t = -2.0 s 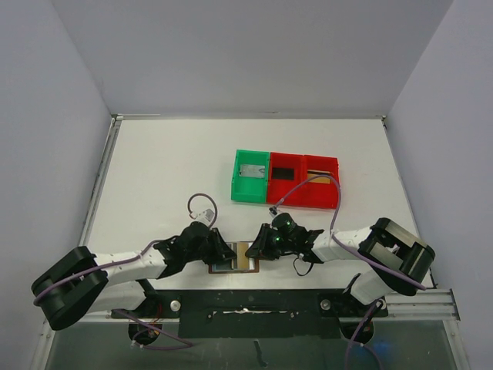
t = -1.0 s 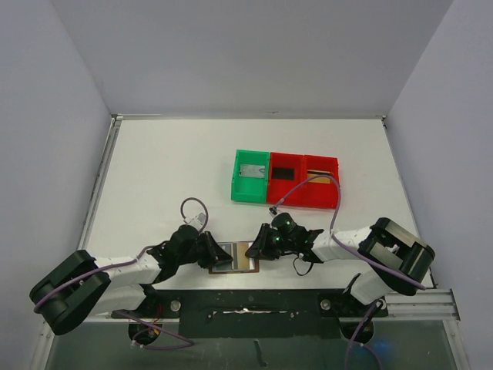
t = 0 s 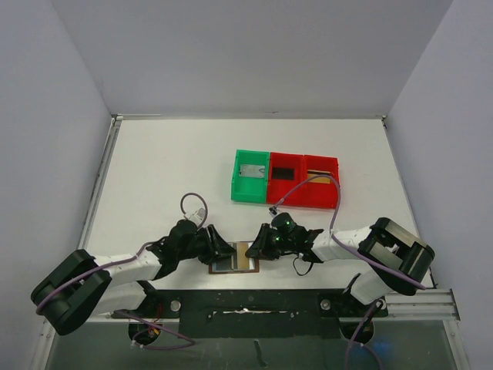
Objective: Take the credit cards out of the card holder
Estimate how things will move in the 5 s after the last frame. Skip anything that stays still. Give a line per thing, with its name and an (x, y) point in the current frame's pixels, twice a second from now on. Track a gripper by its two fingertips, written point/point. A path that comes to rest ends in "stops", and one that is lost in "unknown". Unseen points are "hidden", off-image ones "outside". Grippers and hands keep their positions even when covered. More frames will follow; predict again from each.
gold card with black stripe: (243, 257) (243, 257) (237, 256) (235, 257) (235, 257) (233, 256) (223, 250) (212, 245) (210, 237) (226, 225) (239, 217)
left gripper: (236, 251)/(230, 255) (234, 256)/(232, 258) (231, 254)/(229, 257) (229, 256)/(227, 257) (230, 256)/(228, 258) (231, 257)/(229, 259) (221, 252)/(219, 254) (212, 247)/(209, 250) (209, 240)/(207, 243) (224, 229)/(222, 231) (235, 221)/(234, 223)
right gripper: (246, 254)/(247, 257) (246, 254)/(247, 257) (245, 254)/(247, 257) (244, 253)/(245, 256) (238, 251)/(241, 254) (239, 254)/(241, 257) (235, 254)/(238, 257) (231, 255)/(234, 258) (238, 246)/(242, 251) (266, 216)/(274, 226) (280, 199)/(290, 211)

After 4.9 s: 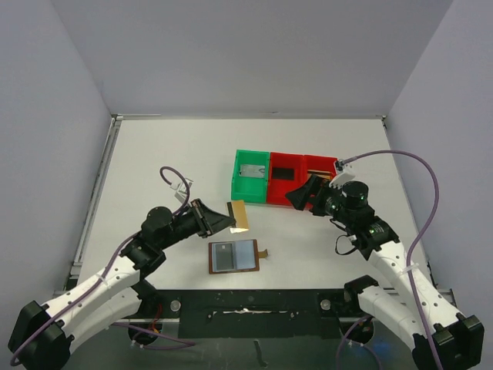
gold card with black stripe: (238, 217) (242, 217) (245, 217) (247, 217) (262, 205) (309, 176) (314, 177) (314, 177) (316, 177) hidden hidden
left gripper: (234, 220)/(233, 223) (238, 221)/(237, 223) (242, 221)/(240, 224) (243, 222)/(241, 224) (238, 219)/(235, 224) (210, 204)/(200, 218) (190, 200)/(181, 211) (192, 203)/(183, 216) stops
right gripper: (286, 195)/(297, 209) (266, 209)/(273, 217) (252, 217)/(256, 221) (251, 215)/(254, 219) (265, 205)/(267, 208) (311, 180)/(314, 184) (316, 179)/(319, 184) (315, 178)/(317, 182) (313, 174)/(316, 178) (311, 174)/(315, 178) (308, 176)/(318, 182)

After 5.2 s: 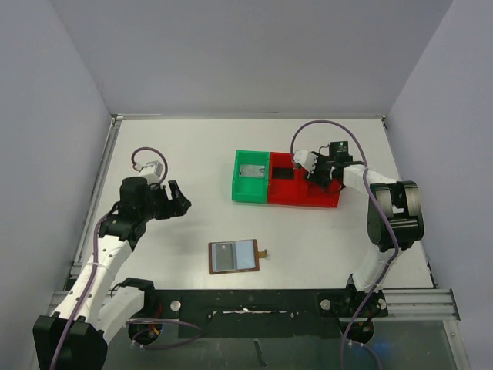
left gripper: (192, 203)/(183, 215) (192, 203)/(183, 215) (182, 197)/(176, 211) (176, 195)/(172, 209) (173, 194)/(170, 208) (172, 195)/(170, 208) (184, 208)/(181, 217) (191, 214)/(187, 218) (186, 210)/(182, 215) (194, 217)/(186, 224) (201, 230)/(193, 238)
right gripper: (307, 177)/(321, 184) (307, 161)/(323, 177) (288, 165)/(302, 179) (240, 212)/(252, 220) (224, 236)/(232, 241) (210, 256)/(216, 260) (213, 254)/(219, 258) (209, 255)/(216, 257) (205, 259)/(213, 261) (210, 256)/(217, 259) (208, 252)/(216, 255)

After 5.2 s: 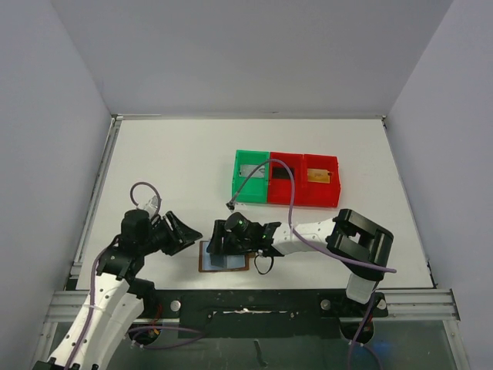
brown card holder: (224, 256) (227, 255) (232, 255) (237, 256) (236, 255) (237, 255) (238, 254) stops
left gripper: (203, 234)/(195, 242) (212, 246)/(207, 251) (217, 250)/(212, 254) (222, 256)/(218, 259) (224, 257)/(221, 260) (227, 257)/(224, 260) (228, 259)/(225, 262) (228, 260)/(225, 264) (230, 258)/(226, 263) (233, 258)/(229, 262) (227, 252)/(224, 256)
right gripper: (206, 251)/(215, 254) (212, 250)/(219, 254) (217, 250)/(225, 254) (221, 249)/(229, 254) stops

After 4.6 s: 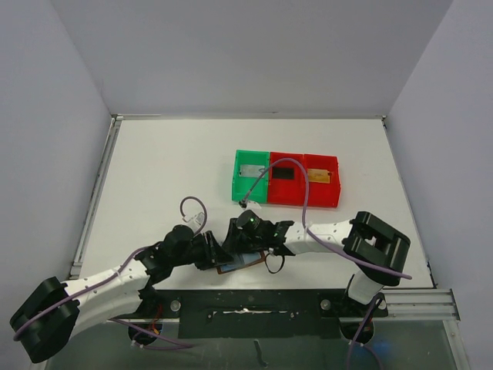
left gripper: (233, 258)/(230, 262) (226, 252)/(223, 255) (219, 245)/(216, 249) (212, 240)/(208, 244) (215, 243)/(212, 246) (216, 244)/(212, 248) (218, 247)/(214, 251) (220, 250)/(216, 254) (213, 245)/(209, 249) (212, 245)/(209, 249) (221, 249)/(217, 253)

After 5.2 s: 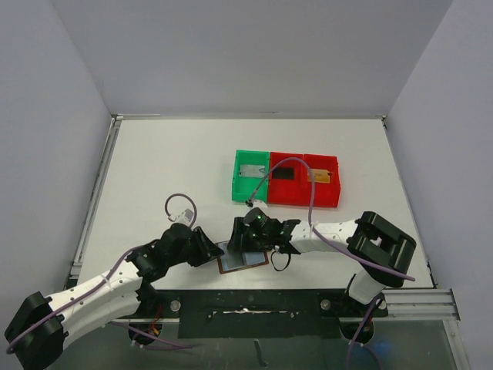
left gripper: (224, 252)/(220, 255) (212, 247)/(209, 251) (211, 249)/(207, 253) (224, 250)/(221, 254) (222, 251)/(218, 255) (218, 249)/(215, 252) (214, 246)/(211, 250) (215, 248)/(212, 251) (222, 253)/(219, 257) stops
right gripper: (227, 247)/(235, 251) (215, 251)/(225, 253) (220, 252)/(227, 253) (223, 247)/(231, 250) (220, 246)/(230, 250) stops

